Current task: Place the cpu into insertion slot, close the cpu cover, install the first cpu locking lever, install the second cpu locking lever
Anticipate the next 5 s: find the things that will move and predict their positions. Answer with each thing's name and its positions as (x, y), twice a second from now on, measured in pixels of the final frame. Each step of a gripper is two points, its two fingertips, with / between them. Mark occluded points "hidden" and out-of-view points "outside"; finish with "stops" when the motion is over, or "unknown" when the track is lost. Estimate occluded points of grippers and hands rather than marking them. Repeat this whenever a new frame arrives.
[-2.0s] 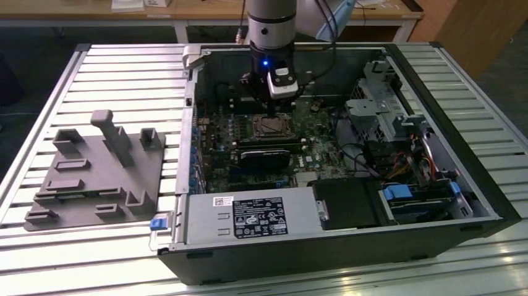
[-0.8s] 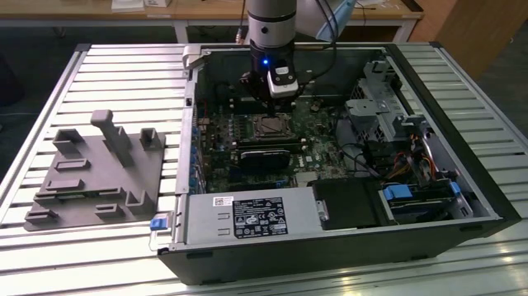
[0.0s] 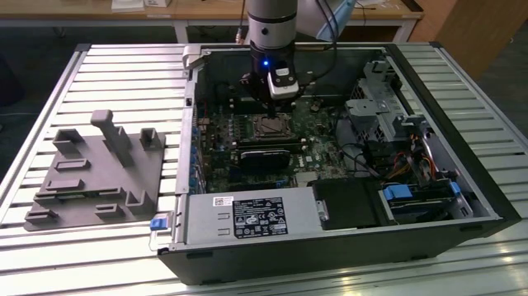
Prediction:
gripper: (273, 121)/(272, 120) (273, 124)/(273, 124) (274, 127)/(274, 127) (275, 130)/(275, 130) (277, 131)/(276, 131) (277, 132)/(277, 132) (277, 132)/(276, 132) (276, 133)/(276, 133) (274, 135)/(274, 135) (270, 136)/(270, 136) (266, 137)/(266, 137)

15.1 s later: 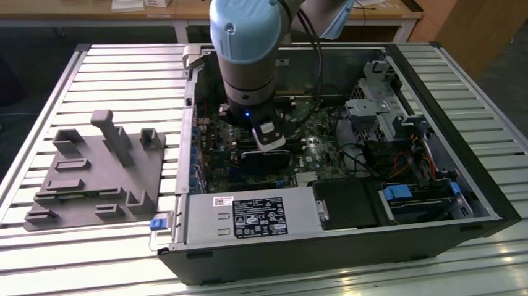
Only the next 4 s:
gripper: (254, 136)/(254, 136) (255, 137)/(255, 137) (257, 138)/(257, 138) (263, 137)/(263, 137) (271, 136)/(271, 136) (274, 132)/(273, 132) (273, 129)/(273, 129) stops

